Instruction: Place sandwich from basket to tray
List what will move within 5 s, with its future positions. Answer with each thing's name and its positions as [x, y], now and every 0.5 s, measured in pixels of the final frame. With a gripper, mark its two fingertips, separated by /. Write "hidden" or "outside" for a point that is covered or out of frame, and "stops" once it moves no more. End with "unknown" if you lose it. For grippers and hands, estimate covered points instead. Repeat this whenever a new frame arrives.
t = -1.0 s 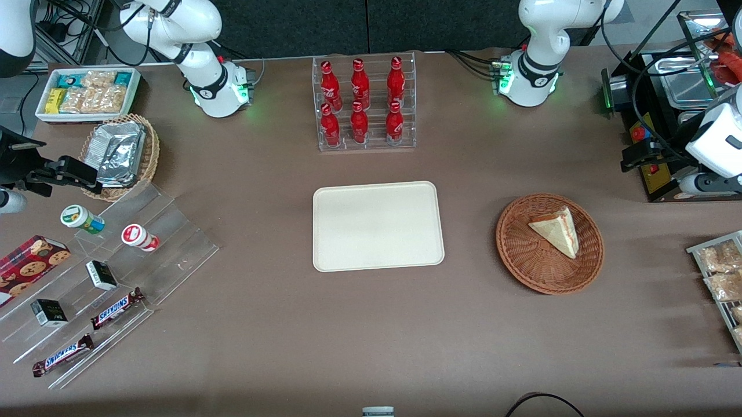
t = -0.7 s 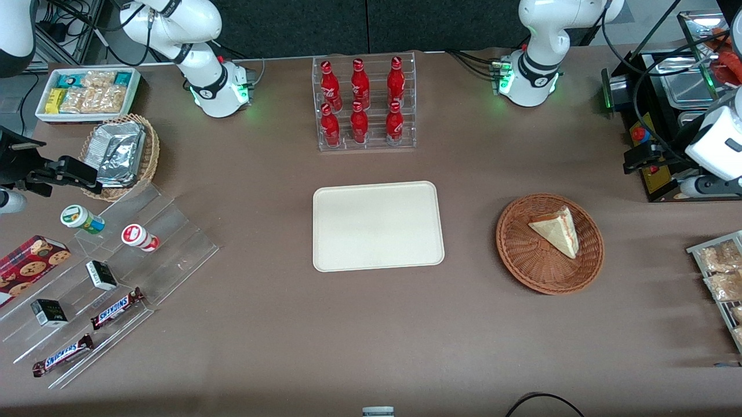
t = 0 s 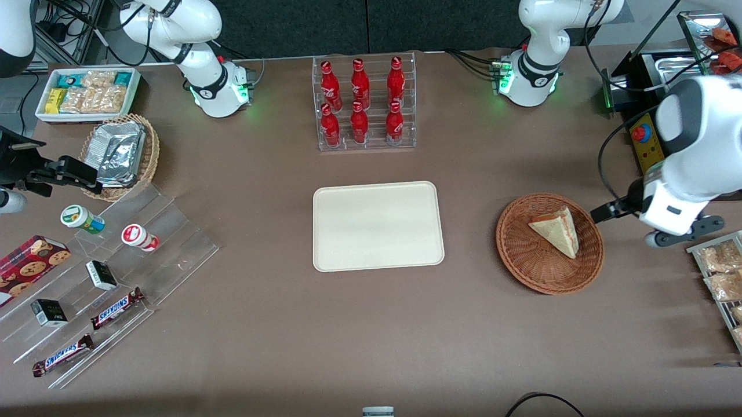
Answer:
triangular sandwich: [558, 231] [558, 231] [558, 231] [558, 231] [558, 231] [555, 232] [546, 221] [507, 207] [445, 206] [403, 212] [384, 217]
gripper: [596, 219]/[632, 207] [572, 227]/[598, 209] [562, 227]/[584, 208] [556, 229]/[576, 211] [551, 231]/[569, 215] [552, 225]/[559, 220] [556, 209]/[560, 206] [500, 187]/[506, 185] [440, 184]/[446, 183] [398, 193]/[403, 193] [380, 204]/[385, 203]

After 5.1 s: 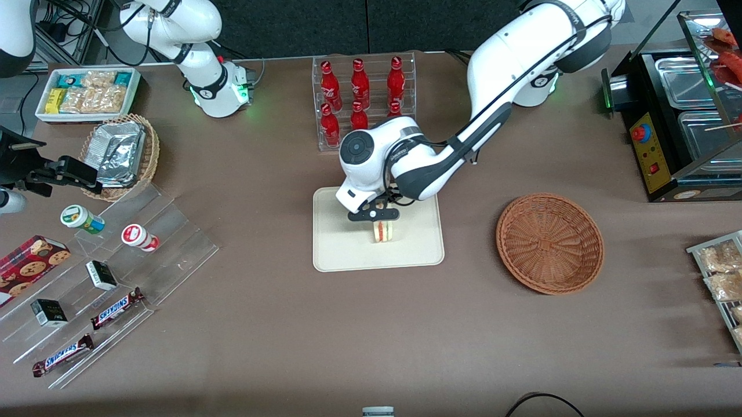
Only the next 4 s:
gripper: [380, 205]/[385, 205] [375, 207]/[380, 206] [367, 207]/[386, 206] [369, 212]/[401, 204] [412, 204]/[448, 191] [467, 190]/[508, 180] [543, 171]/[590, 167] [625, 141]/[676, 142] [637, 133]/[688, 133]

